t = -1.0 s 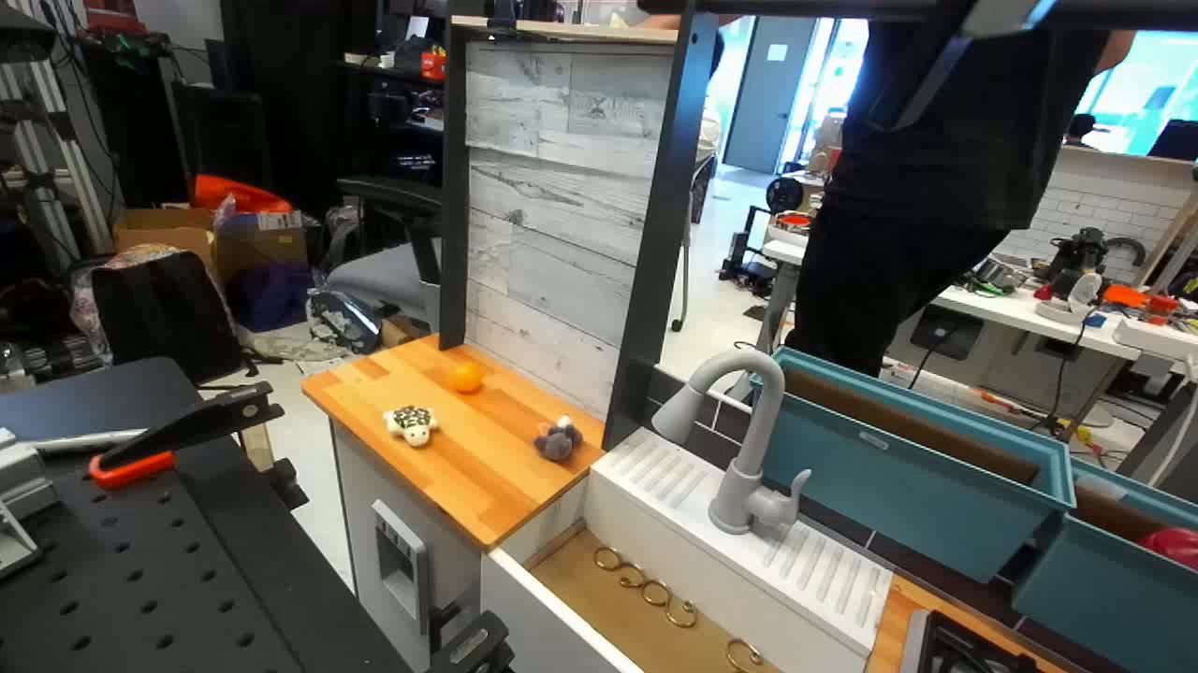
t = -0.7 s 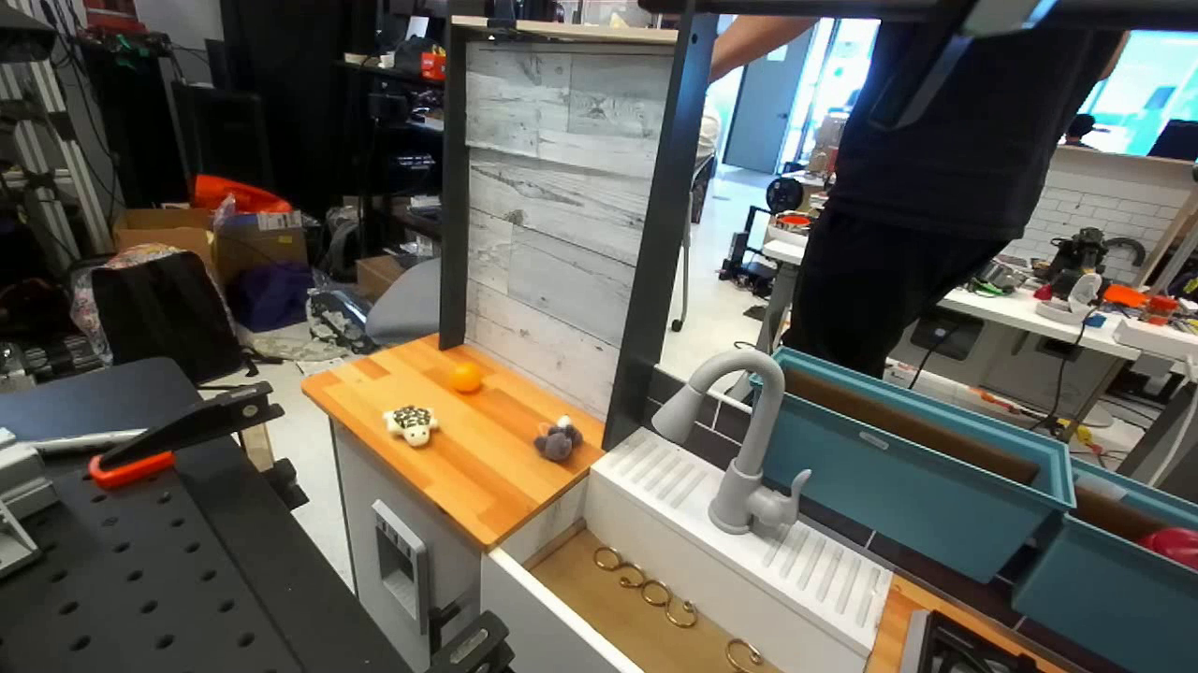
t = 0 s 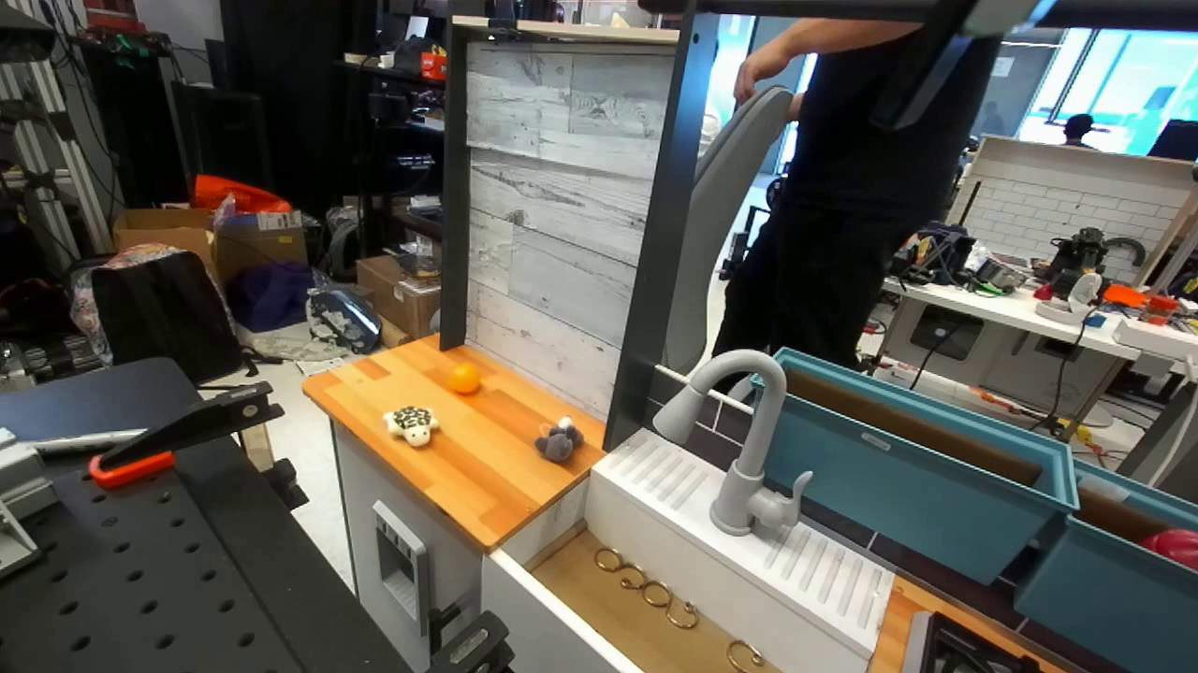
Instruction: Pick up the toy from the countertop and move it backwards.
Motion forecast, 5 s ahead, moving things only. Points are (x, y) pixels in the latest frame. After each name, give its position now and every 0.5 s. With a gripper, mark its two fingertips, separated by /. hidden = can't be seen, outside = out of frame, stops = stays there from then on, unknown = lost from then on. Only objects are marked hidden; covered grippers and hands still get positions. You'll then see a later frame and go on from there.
gray plush toy: (558, 441) (558, 441) (558, 441) (558, 441) (558, 441) (558, 441) (557, 441) (556, 441) (549, 435) (538, 426) (516, 439)
gray office chair: (665, 280) (723, 290) (752, 295) (772, 299) (790, 304) (816, 309) (835, 314) (855, 320) (834, 314) (794, 301) (789, 303)
gripper: (886, 120)/(668, 18) (883, 120)/(667, 19) (720, 230)/(587, 153) (601, 329)/(512, 294) (565, 368)/(500, 351) (561, 401)/(517, 379) (579, 427)/(544, 403) (578, 456)/(544, 434) (570, 442)/(555, 434) (556, 430)/(551, 427) (510, 450)/(504, 447)

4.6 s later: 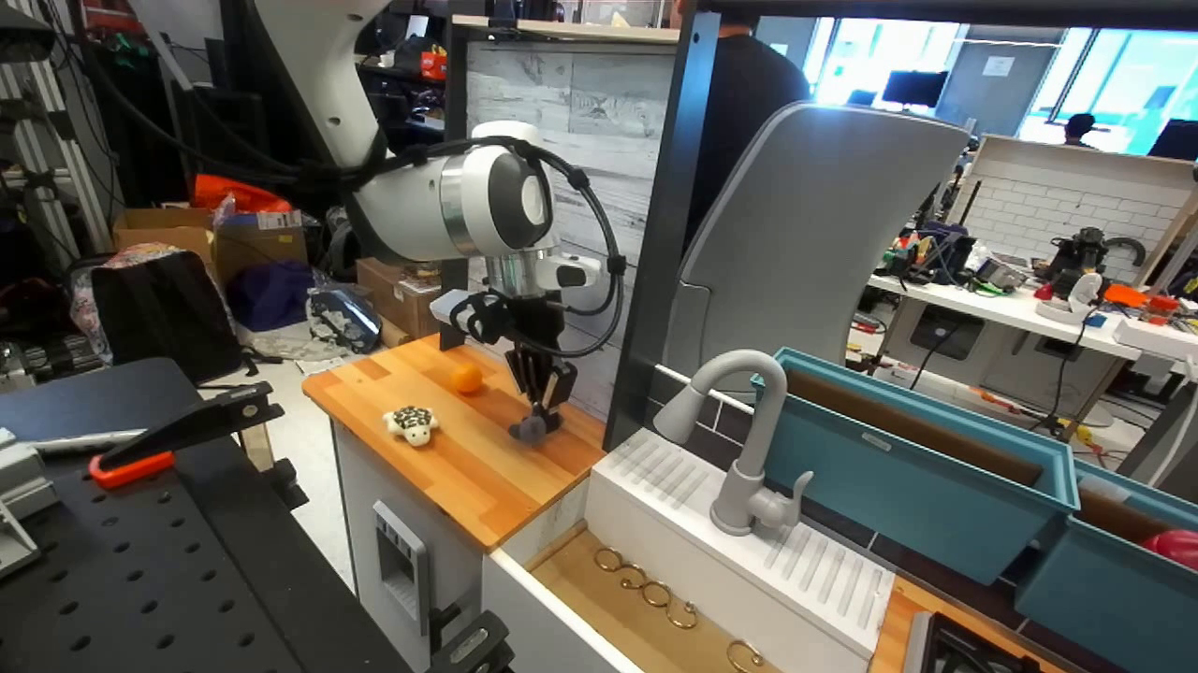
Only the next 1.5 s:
gray plush toy: (535, 424) (511, 443) (487, 462) (468, 477)
gripper: (550, 431)/(544, 428) (501, 457)/(496, 453) (490, 477)/(480, 469) (487, 456)/(458, 437)

